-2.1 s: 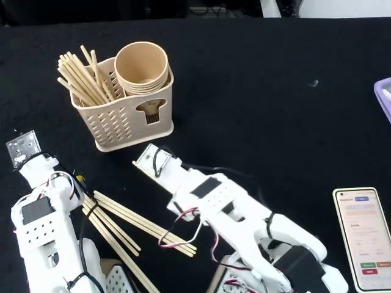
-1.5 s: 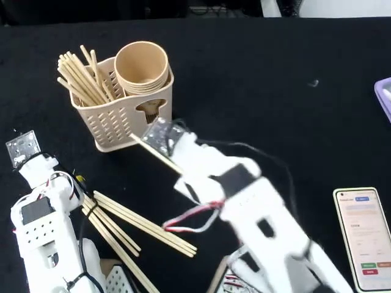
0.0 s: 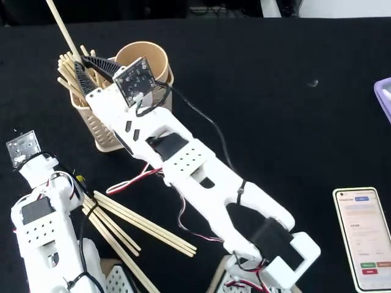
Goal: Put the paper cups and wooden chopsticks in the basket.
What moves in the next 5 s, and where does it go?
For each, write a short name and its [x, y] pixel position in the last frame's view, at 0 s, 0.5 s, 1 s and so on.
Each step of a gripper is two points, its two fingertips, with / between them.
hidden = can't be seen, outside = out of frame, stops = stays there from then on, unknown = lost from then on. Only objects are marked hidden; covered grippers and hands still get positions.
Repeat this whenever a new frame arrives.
wooden chopstick: [75, 54] [96, 70] stops
wooden chopstick: [145, 224] [145, 224] [145, 224] [145, 224] [143, 223] [137, 224] [128, 222] [118, 217] [109, 212] [105, 210] [105, 210]
wooden chopstick: [142, 227] [142, 227] [142, 227] [142, 227] [141, 227] [138, 229] [131, 230] [124, 228] [117, 227] stops
wooden chopstick: [98, 212] [98, 212] [98, 212] [98, 212] [100, 210] [104, 206] [100, 206] [90, 208] [80, 211] [76, 212] [76, 213]
wooden chopstick: [98, 215] [98, 215] [98, 215] [98, 215] [99, 213] [103, 208] [98, 207] [89, 210] [79, 213] [75, 214] [75, 214]
left gripper: [60, 190]/[82, 178] [59, 190]/[81, 178] [60, 192]/[83, 179] [73, 207]/[98, 192] [92, 220]/[118, 201] [96, 214]/[115, 199] [84, 213]/[101, 197] [61, 216]/[81, 191] [38, 220]/[62, 185] [43, 217]/[68, 191] [66, 222]/[89, 204]
right gripper: [76, 62]/[82, 57] [127, 95]/[152, 80] [196, 134]/[221, 125] [205, 154]/[231, 146] stops

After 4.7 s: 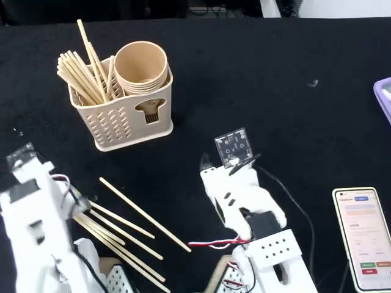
wooden chopstick: [114, 226] [116, 230] [105, 236] [99, 232] [101, 228] stops
wooden chopstick: [76, 212] [76, 213] [79, 208] [43, 188] [25, 182] [30, 192] [23, 198] [13, 203] hidden hidden hidden
wooden chopstick: [75, 214] [75, 215] [78, 209] [42, 189] [37, 186] [42, 192] [29, 198] [13, 204] hidden hidden hidden
wooden chopstick: [118, 244] [118, 245] [106, 242] [79, 213] [61, 200] [59, 201] [58, 205] [55, 210] stops
left gripper: [52, 214]/[78, 197] [76, 228]/[97, 209] [79, 219]/[89, 208] [32, 191]/[39, 183] [14, 186]/[22, 177] [20, 193]/[28, 185] [14, 199]/[21, 191] [4, 203]/[10, 197] [2, 217]/[9, 209] [5, 229]/[14, 218] [9, 226]/[18, 215]

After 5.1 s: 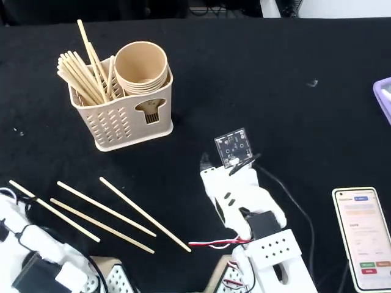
wooden chopstick: hidden [15, 209] [6, 197] [7, 111] [47, 49] [75, 44] [82, 58] stops
wooden chopstick: hidden [13, 210] [5, 199] [6, 114] [47, 53] [77, 53] [84, 68] stops
wooden chopstick: [54, 211] [54, 211] [54, 211] [54, 211] [54, 211] [54, 211] [54, 211] [54, 211] [53, 212] [48, 215] [48, 217]
left gripper: [10, 225]/[18, 214] [5, 211]/[10, 203] outside [0, 77]/[1, 72] [27, 23]/[35, 19] [59, 21]/[66, 18] [50, 34]/[70, 27] [19, 145]/[41, 135] [7, 209]/[29, 191] [2, 217]/[20, 192] [1, 212]/[15, 188]

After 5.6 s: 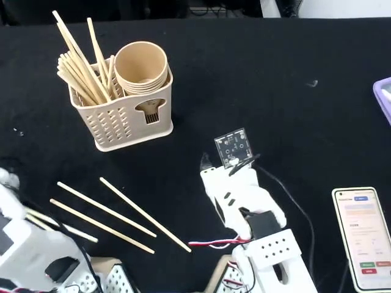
wooden chopstick: [48, 219] [52, 208] [59, 209] [61, 211] [62, 215] [53, 204] [55, 205] [55, 206] [50, 209] [25, 191] [13, 119]
wooden chopstick: [29, 217] [32, 207] [38, 204] [37, 206] [34, 208] [5, 183] [10, 188] [14, 191] [14, 190] [4, 180] [3, 114]
left gripper: [0, 205]/[10, 183] [5, 188]/[18, 169] [10, 186]/[24, 164] [9, 188]/[23, 165] [11, 189]/[22, 177] [0, 181]/[0, 167] [2, 188]/[12, 171] [4, 194]/[22, 175] [8, 190]/[19, 179] [0, 183]/[1, 177] outside

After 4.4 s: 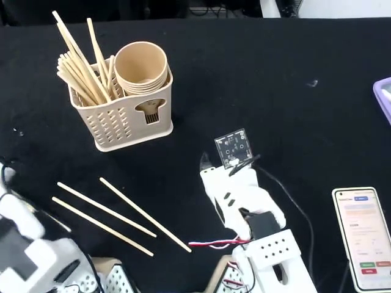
wooden chopstick: [101, 68] [101, 68] [101, 68] [101, 68] [101, 68] [113, 81] [116, 84] stops
wooden chopstick: [84, 68] [84, 68] [84, 68] [84, 68] [85, 69] [94, 85] [97, 89] stops
wooden chopstick: [29, 202] [12, 139] [21, 56] [56, 41] [68, 47] [98, 80] [105, 88] stops
wooden chopstick: [5, 188] [3, 135] [12, 49] [49, 34] [63, 41] [95, 80] [102, 89] stops
left gripper: [0, 183]/[1, 177] outside [5, 40]/[7, 35] [32, 18]/[43, 13] [62, 45]/[76, 41] [22, 119]/[40, 110] [35, 190]/[60, 178] [35, 188]/[59, 173] stops
right gripper: [205, 153]/[229, 146] [205, 153]/[229, 146] [205, 153]/[229, 146] [205, 153]/[229, 146] [205, 153]/[229, 146] [195, 162]/[217, 152] [144, 214]/[160, 197] [116, 227]/[127, 206] [125, 225]/[134, 205] [132, 222]/[141, 204] [128, 220]/[137, 203]

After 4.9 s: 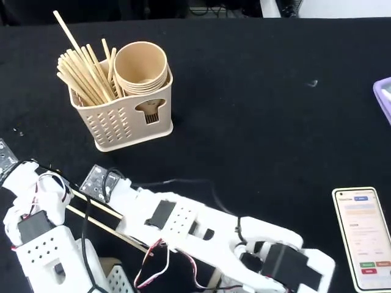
wooden chopstick: hidden hidden hidden hidden hidden [133, 234] hidden [118, 228] [159, 217] [197, 206] hidden
wooden chopstick: [106, 209] [106, 213] [106, 215] [106, 215] [105, 216] [104, 219] [103, 222] [110, 224] [139, 211] [166, 198] [166, 198]
wooden chopstick: [103, 226] [103, 226] [103, 226] [103, 226] [102, 226] [102, 226] [102, 229] [100, 236] [102, 232] [103, 227] [103, 227]
left gripper: [35, 188]/[59, 173] [32, 190]/[54, 176] [26, 194]/[47, 180] [21, 197]/[42, 183] stops
right gripper: [128, 220]/[137, 201] [129, 221]/[136, 207] [129, 223]/[136, 209] [128, 228]/[135, 212] [131, 230]/[138, 215] [136, 228]/[144, 209] [127, 242]/[133, 225] [129, 236]/[133, 229] [153, 221]/[158, 214] [175, 207]/[180, 200] [170, 203]/[175, 197]

